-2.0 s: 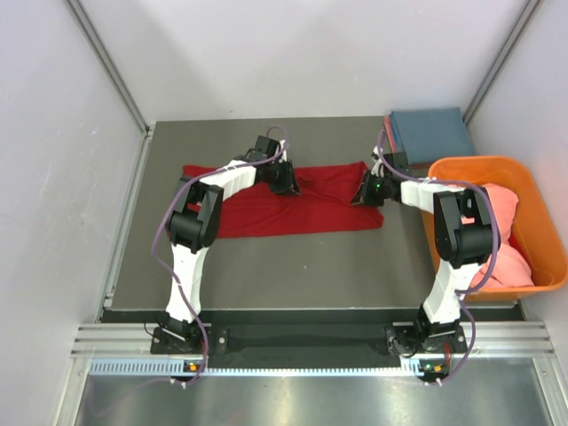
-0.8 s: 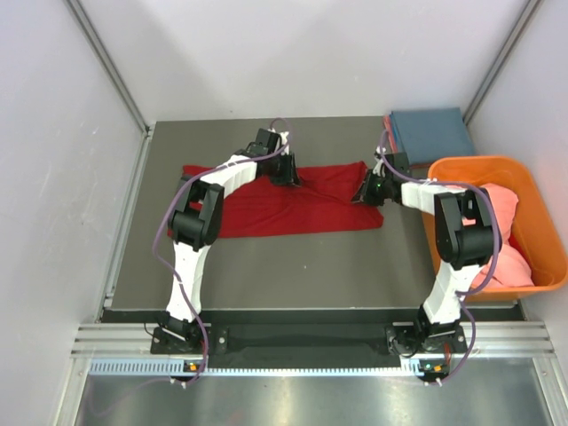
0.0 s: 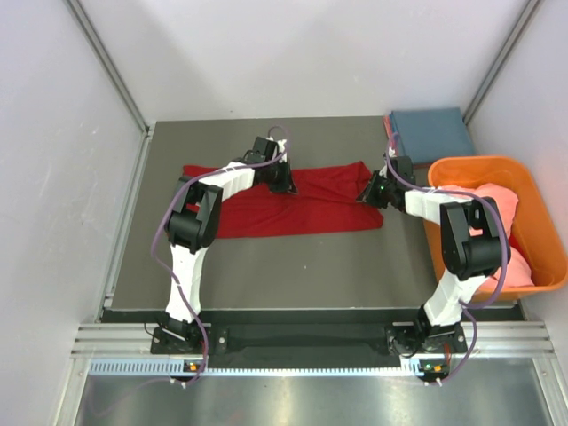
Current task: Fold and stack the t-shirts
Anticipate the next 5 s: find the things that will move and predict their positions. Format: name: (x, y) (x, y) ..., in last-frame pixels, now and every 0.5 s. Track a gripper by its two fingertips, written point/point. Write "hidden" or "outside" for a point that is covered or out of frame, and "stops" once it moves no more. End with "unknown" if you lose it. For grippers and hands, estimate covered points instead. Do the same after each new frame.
robot's left gripper: (297, 193)/(297, 193) (295, 193)/(298, 192) (282, 179)/(286, 178) (254, 183)/(258, 181) (252, 182)/(256, 180) (246, 173)/(251, 170) (243, 180)/(248, 177) (240, 179)/(244, 176) (230, 175)/(234, 172) (224, 177)/(228, 174) (196, 182)/(200, 178)
robot's right gripper: (357, 199)/(357, 199) (357, 195)/(361, 196) (355, 185)/(360, 187) (360, 189)/(360, 189) (361, 186)/(363, 187) (353, 179)/(357, 180) (355, 186)/(355, 186) (363, 186)/(363, 186) (361, 167)/(364, 168) (360, 169)/(360, 169) (357, 159)/(357, 159)

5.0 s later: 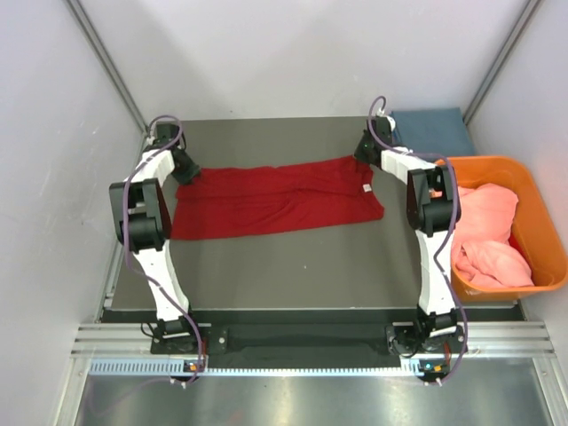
dark red t-shirt: (276, 199) (282, 189) (283, 187) (283, 187) (283, 188) (277, 192) (272, 196) (272, 196) (272, 196) (275, 193) (287, 188)
robot's left gripper: (195, 182)/(199, 178) (212, 204)/(218, 201) (206, 225)/(213, 221) (186, 238)/(193, 231) (192, 243)/(192, 243) (199, 264)/(202, 260) (203, 212)/(220, 199) (223, 164)/(237, 159) (226, 191)/(240, 186) (225, 188)/(240, 182) (224, 204)/(240, 198)
robot's right gripper: (356, 157)/(356, 157) (348, 134)/(348, 134) (345, 138)/(352, 141) (346, 153)/(356, 157) (345, 176)/(355, 180) (349, 191)/(361, 196) (355, 187)/(366, 193) (359, 180)/(368, 187) (367, 179)/(369, 181) (368, 167)/(368, 167) (365, 157)/(372, 162)

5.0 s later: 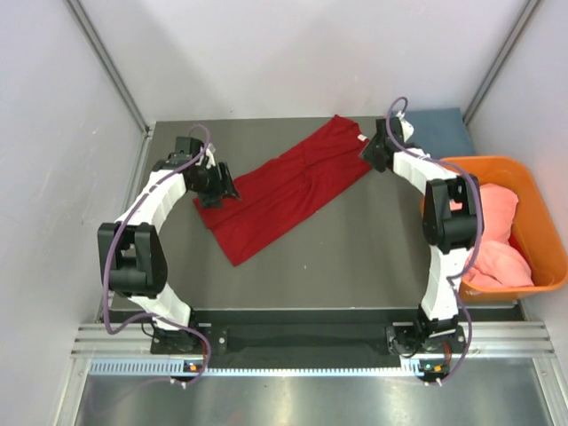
dark red t-shirt: (287, 188) (287, 188) (287, 188) (287, 188) (295, 197) (313, 216) (316, 220) stops
robot's left gripper: (223, 205)/(239, 198) (193, 198)/(211, 188) (183, 199)/(199, 187) (184, 199)/(199, 186) (195, 203)/(208, 191) (232, 224)/(248, 217) (246, 265)/(261, 261) (249, 273)/(261, 270) (255, 277)/(255, 277) (244, 252)/(253, 251) (247, 249)/(258, 248)
robot's right gripper: (362, 158)/(370, 163) (280, 231)/(289, 235) (244, 256)/(251, 262) (236, 263)/(237, 264) (262, 272)/(262, 272) (325, 308)/(325, 308) (355, 295)/(364, 298) (360, 197)/(369, 200) (359, 155)/(364, 157) (372, 152)/(377, 154) (371, 144)/(371, 144)

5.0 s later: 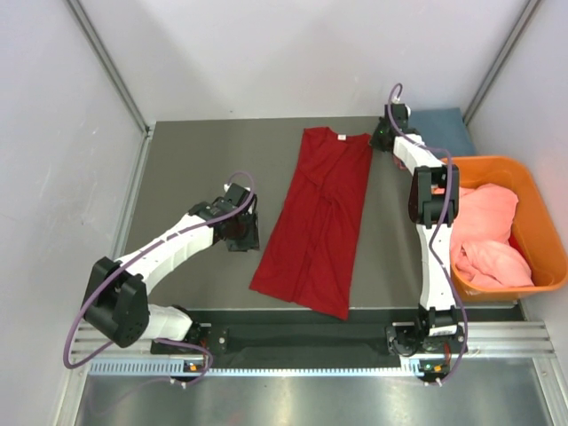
robot's left gripper: (247, 249)/(258, 248) (249, 267)/(263, 265) (267, 271)/(267, 271) (271, 282)/(271, 282) (269, 288)/(273, 287) (255, 284)/(263, 282) (253, 284)/(262, 283) (253, 284)/(263, 283) (266, 283)/(278, 281) (277, 294)/(278, 294) (274, 298)/(279, 296)
robot's right gripper: (371, 145)/(371, 145) (369, 133)/(371, 134) (372, 134)/(378, 137) (325, 238)/(332, 239) (312, 272)/(319, 272) (307, 291)/(313, 291) (309, 286)/(309, 286) (318, 284)/(318, 284) (330, 288)/(330, 288) (331, 287)/(331, 287) (330, 289)/(335, 288)

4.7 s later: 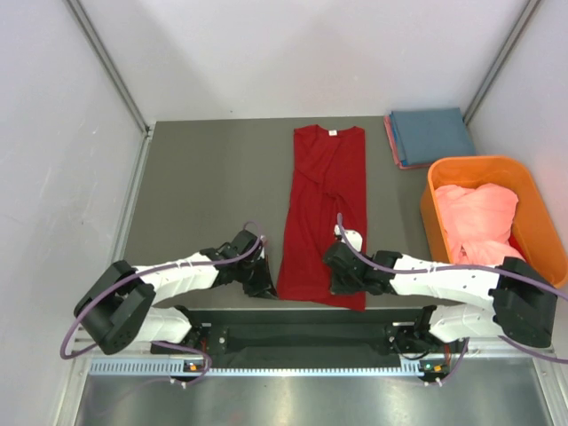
robot's left gripper: (278, 297)/(278, 297) (272, 286)/(279, 284) (299, 277)/(304, 276) (317, 282)/(322, 282) (319, 287)/(323, 288) (319, 288)/(322, 288) (319, 292)/(323, 293) (318, 293)/(323, 294) (303, 262)/(314, 262) (268, 290)/(279, 289) (282, 304)/(282, 304)
robot's right gripper: (331, 287)/(331, 287) (329, 269)/(335, 269) (328, 186)/(335, 186) (316, 181)/(323, 181) (316, 182)/(323, 181) (319, 185)/(322, 185) (325, 179)/(325, 179) (327, 182)/(328, 182) (334, 184)/(342, 185) (359, 259)/(368, 261) (361, 291)/(371, 294)

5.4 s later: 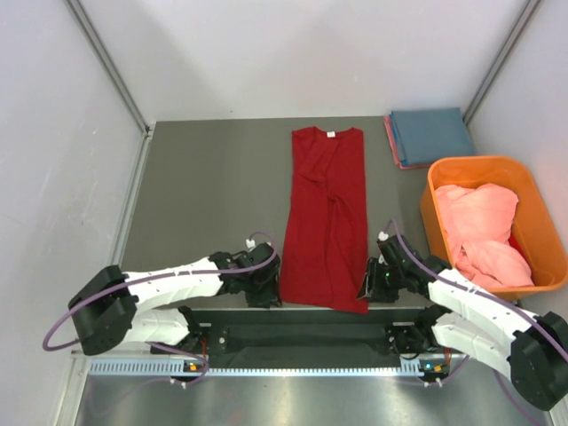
dark red t-shirt: (327, 223) (327, 223) (327, 223) (331, 222) (331, 219) (329, 204) (329, 193) (329, 185) stops
robot's left gripper: (270, 306)/(281, 305) (274, 293)/(287, 292) (285, 299)/(285, 299) (293, 307)/(293, 307) (305, 294)/(305, 294) (311, 245)/(311, 245) (311, 201)/(311, 201) (300, 179)/(300, 179) (299, 175)/(299, 175) (297, 170)/(297, 170) (276, 169)/(296, 162)
robot's right gripper: (359, 297)/(367, 299) (360, 299)/(367, 301) (372, 301)/(372, 301) (379, 295)/(379, 295) (376, 289)/(376, 289) (359, 244)/(359, 244) (357, 206)/(357, 206) (357, 177)/(357, 177) (358, 171)/(358, 171) (359, 171)/(359, 171) (359, 160)/(363, 161)

